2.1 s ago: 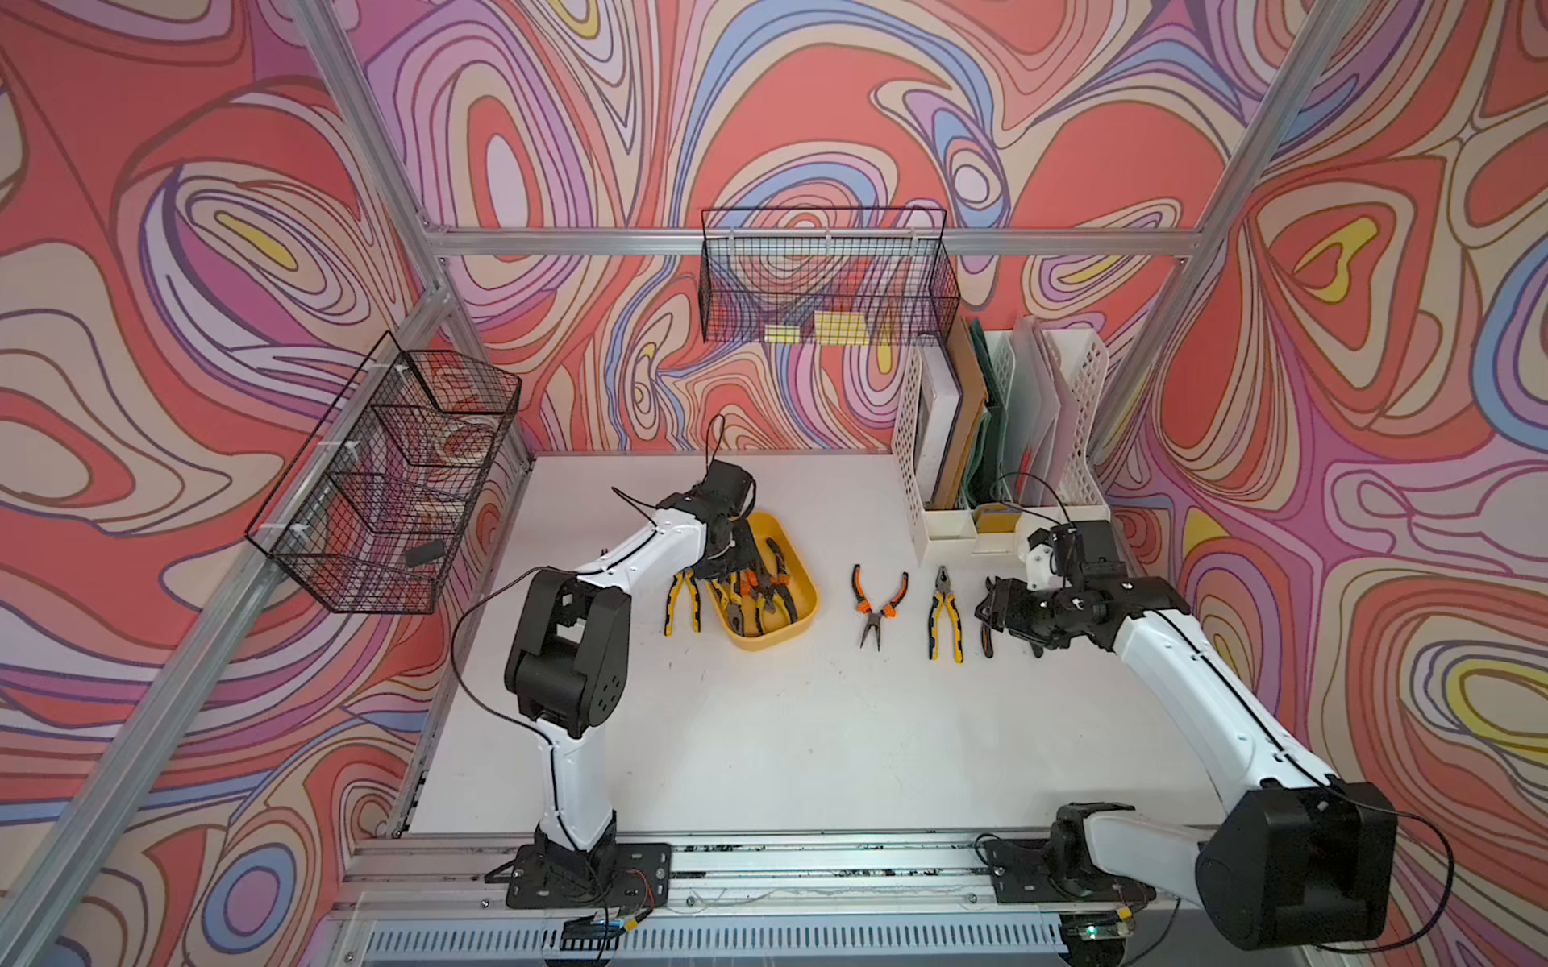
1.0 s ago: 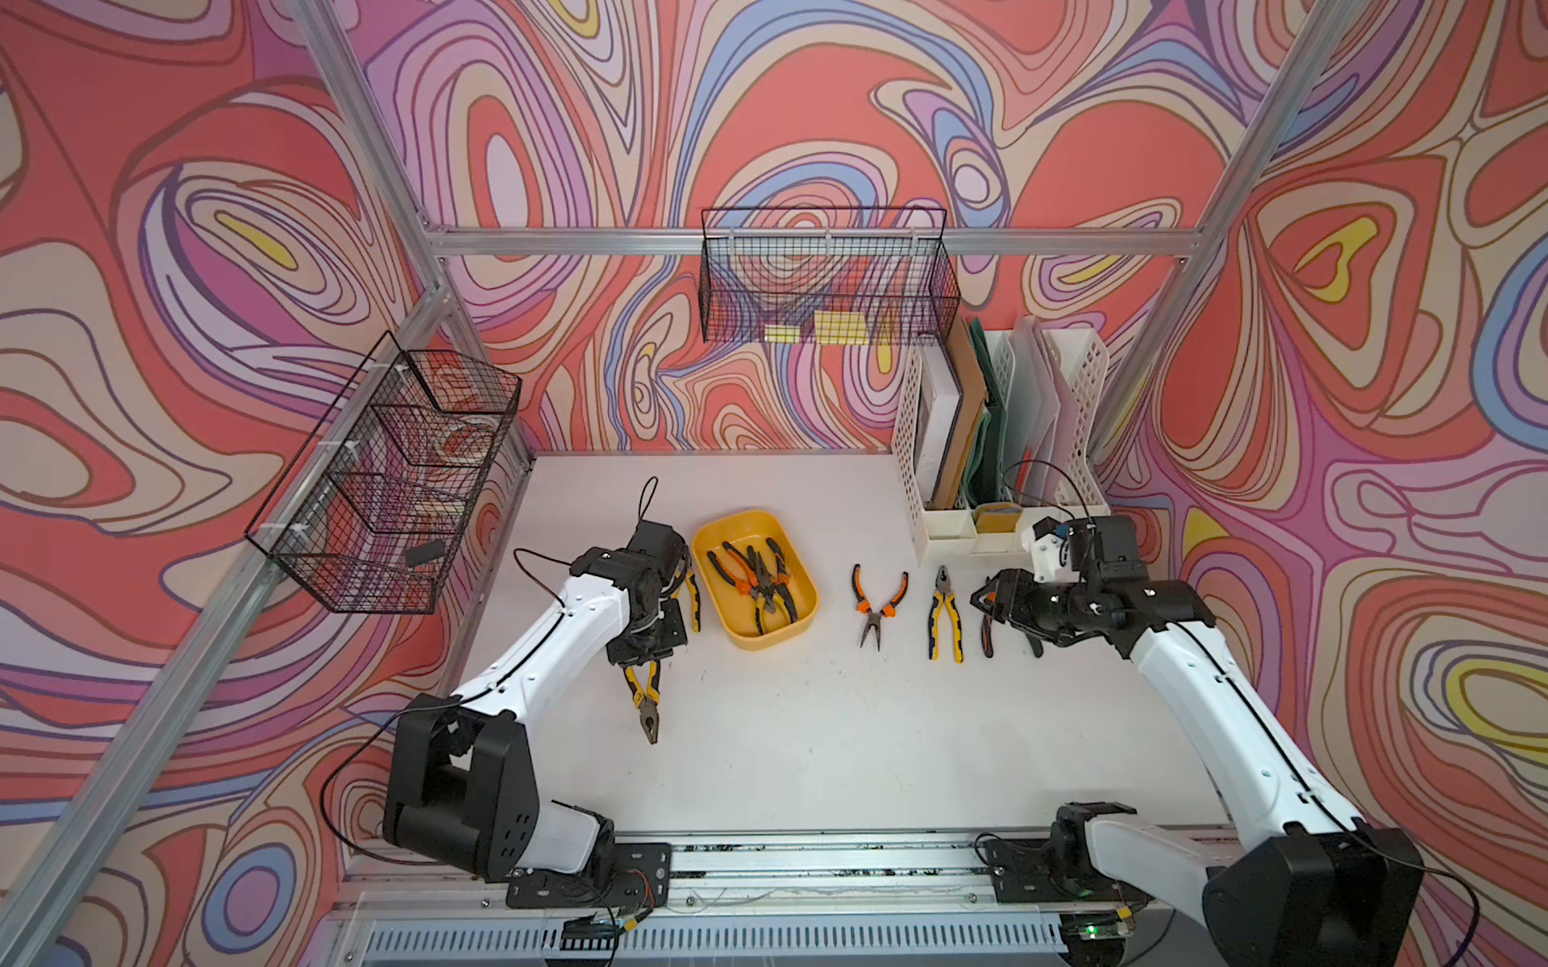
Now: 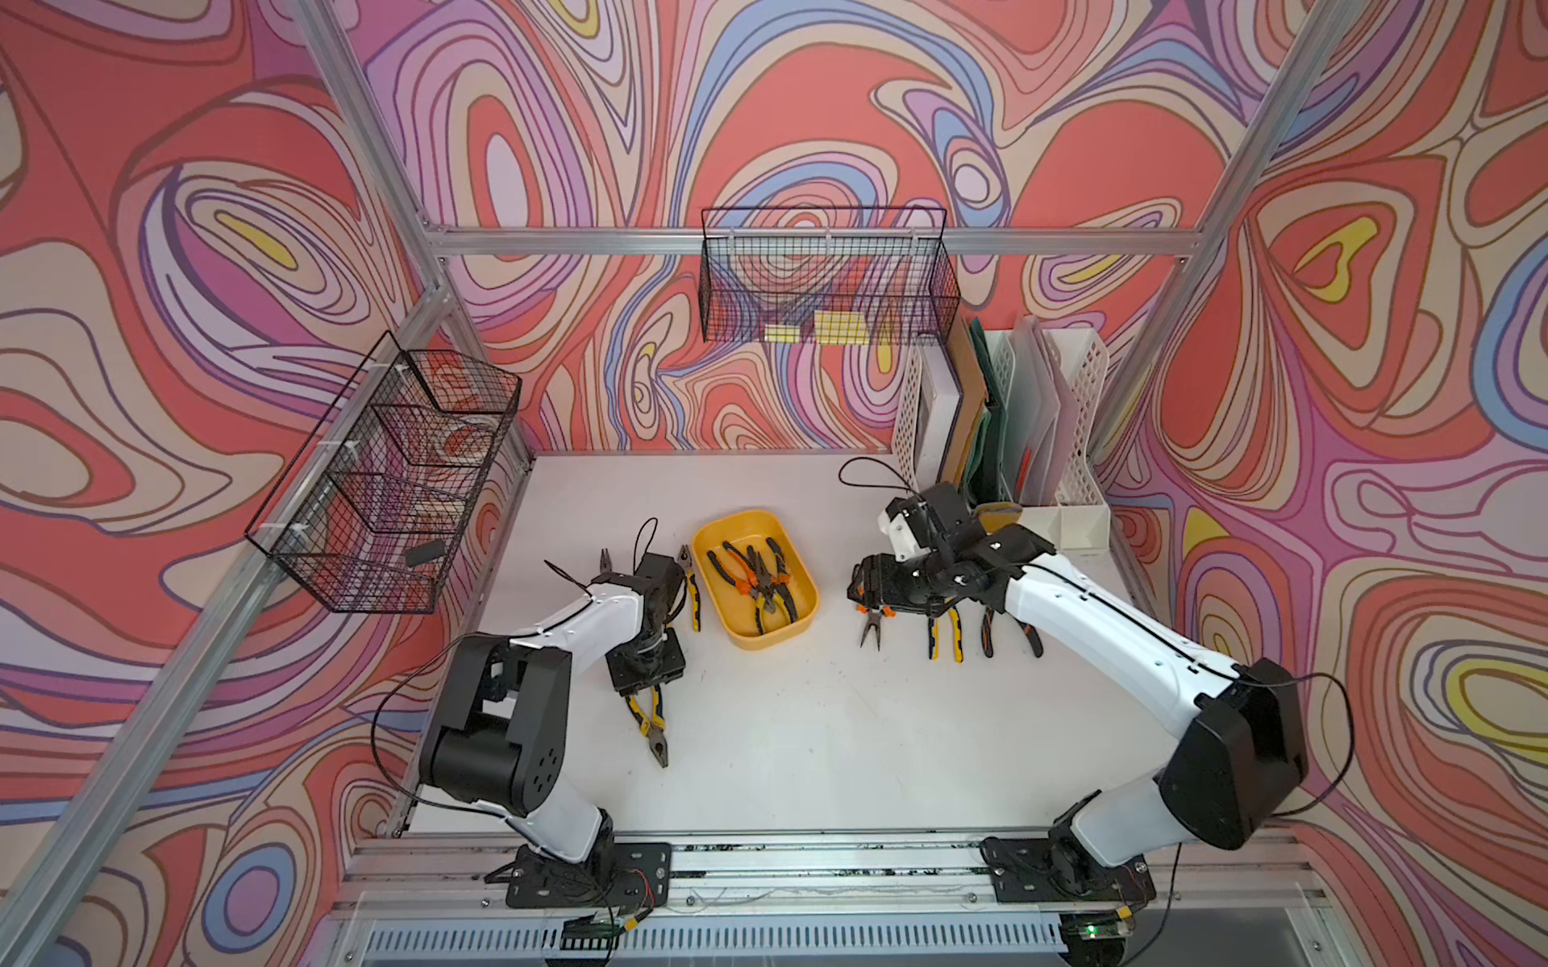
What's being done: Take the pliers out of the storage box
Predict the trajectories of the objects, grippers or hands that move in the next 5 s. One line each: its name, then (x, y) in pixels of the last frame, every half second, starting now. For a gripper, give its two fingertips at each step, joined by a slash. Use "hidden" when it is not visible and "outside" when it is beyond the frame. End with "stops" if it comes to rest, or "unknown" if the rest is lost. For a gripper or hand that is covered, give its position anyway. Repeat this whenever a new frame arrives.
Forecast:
yellow-handled needle-nose pliers: (767, 595) (767, 595) (767, 595) (768, 596) (772, 587) (798, 572) (856, 611) (878, 687) (856, 699) stops
robot's left gripper: (636, 691)/(665, 680) (622, 643)/(663, 623) (625, 642)/(668, 623) (628, 641)/(671, 623) (628, 645)/(671, 628) (628, 647)/(671, 629) (642, 654)/(683, 636) (647, 652)/(687, 633) (650, 653)/(690, 634) (654, 638)/(695, 619) (694, 586)/(732, 569)
robot's right gripper: (850, 594)/(884, 598) (766, 568)/(805, 569) (744, 604)/(777, 602) (747, 617)/(768, 616) (764, 617)/(771, 616) (765, 553)/(773, 552) (857, 615)/(865, 615) (845, 704)/(853, 707) (832, 709)/(839, 713) (827, 676)/(860, 688) (848, 635)/(885, 638)

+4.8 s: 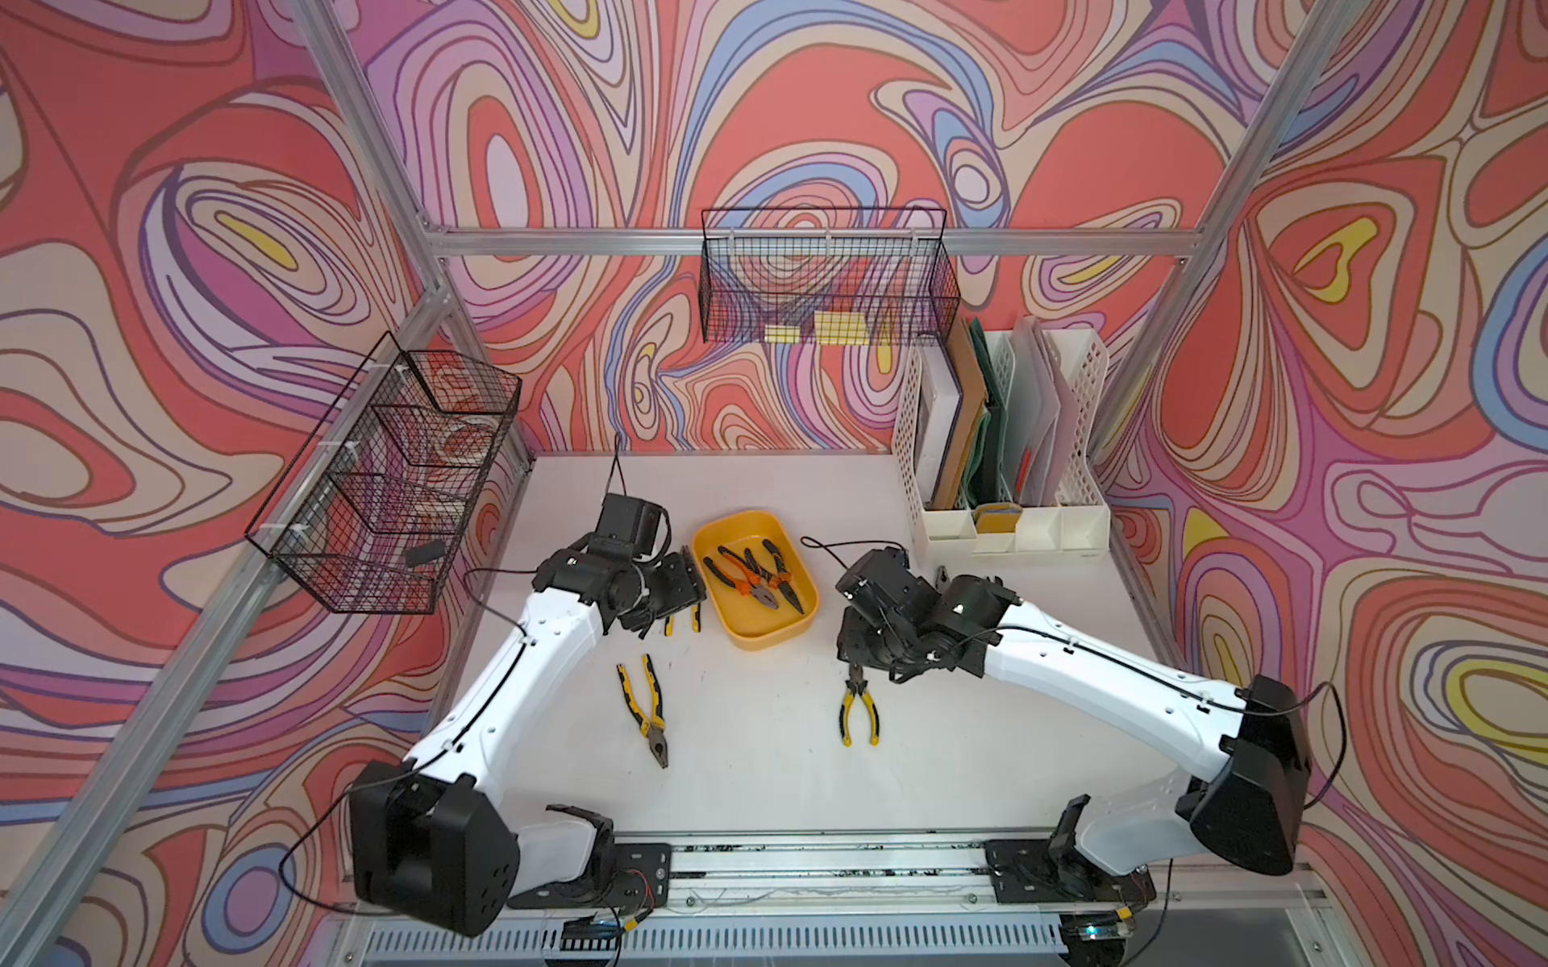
orange-handled combination pliers: (740, 575) (745, 577) (747, 578) (747, 578) (747, 578) (749, 576) (749, 577) (744, 586) (736, 637) (730, 693) (731, 720)
robot's left gripper: (665, 605)/(704, 586) (724, 575)/(756, 557) (725, 591)/(747, 574) (728, 587)/(746, 573) (731, 583)/(745, 571) (734, 586)/(742, 579) (738, 583)/(744, 579) (745, 558)/(752, 555) (716, 662)/(723, 660) (712, 714)/(719, 711) (708, 718)/(727, 708)
robot's right gripper: (839, 641)/(874, 648) (863, 633)/(911, 632) (877, 647)/(923, 640) (875, 660)/(919, 652) (876, 659)/(920, 651) (877, 660)/(921, 652) (897, 649)/(939, 644) (913, 642)/(955, 640) (905, 646)/(948, 645) (852, 640)/(897, 636) (780, 576)/(823, 573)

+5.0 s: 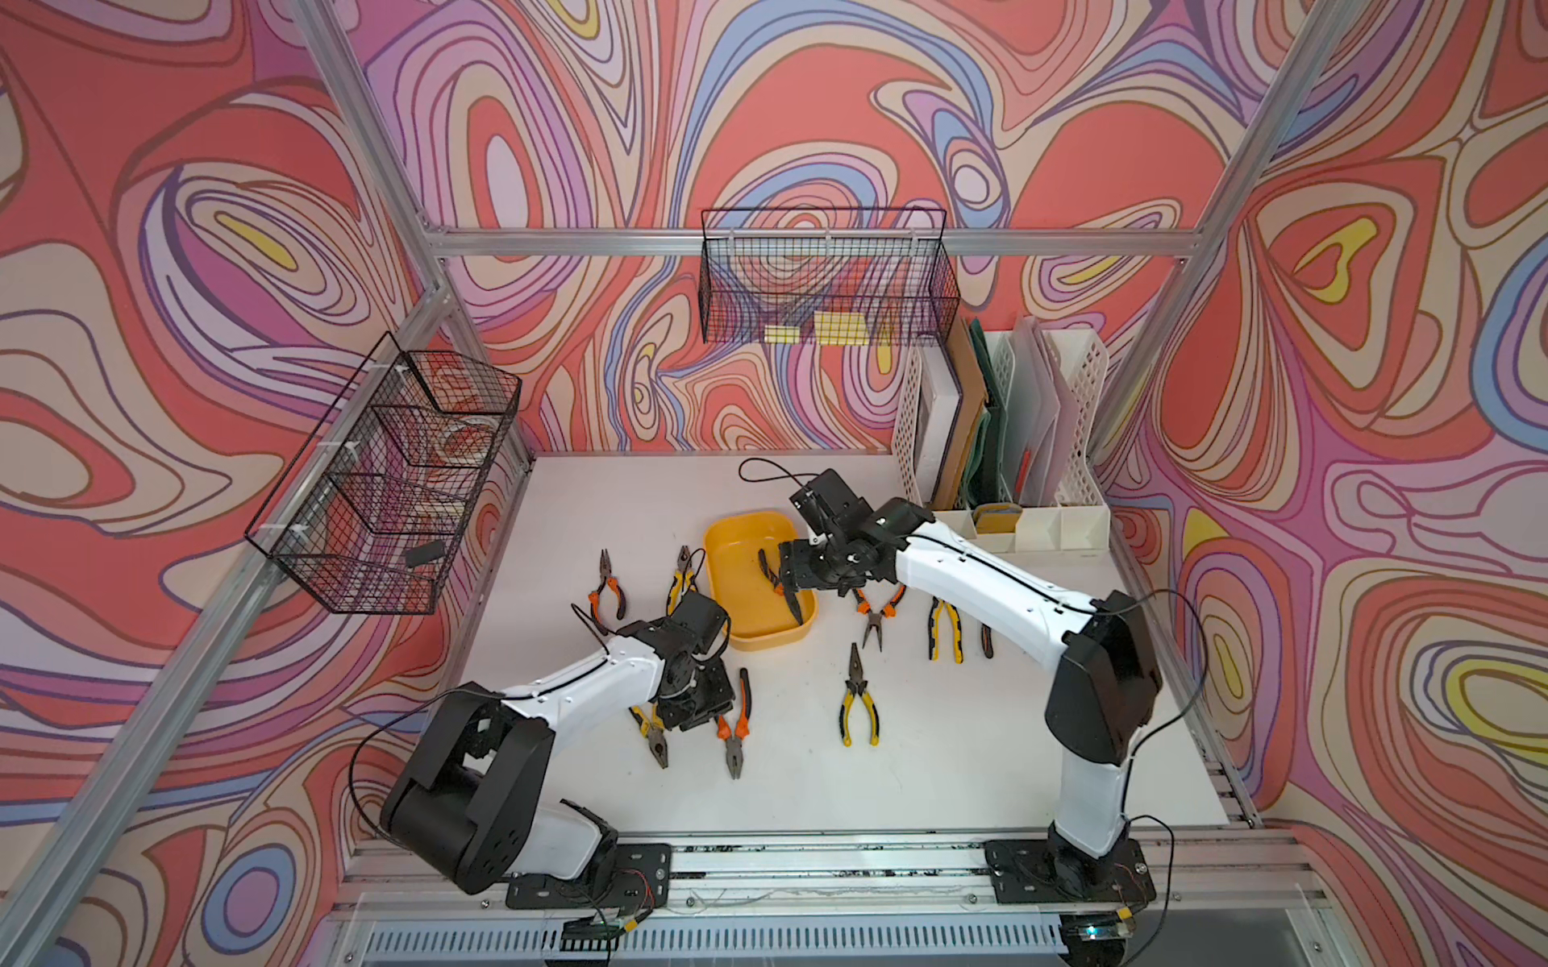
black and orange long-nose pliers: (781, 578) (782, 579) (783, 580) (781, 584) (791, 570) (852, 569) (932, 694) (936, 724) stops
robot's left gripper: (707, 717)/(727, 707) (683, 670)/(712, 654) (679, 670)/(707, 655) (682, 673)/(709, 659) (680, 669)/(708, 657) (685, 652)/(716, 642) (686, 649)/(718, 641) (674, 645)/(709, 639) (637, 615)/(695, 613) (578, 570)/(645, 559) (572, 586)/(635, 575)
robot's right gripper: (779, 575)/(822, 573) (752, 586)/(790, 581) (752, 580)/(784, 574) (765, 583)/(770, 581) (767, 551)/(774, 550) (843, 547)/(851, 546) (920, 679)/(928, 679) (914, 700)/(926, 700) (894, 619)/(957, 619) (989, 524)/(1056, 527) (971, 580)/(1027, 582)

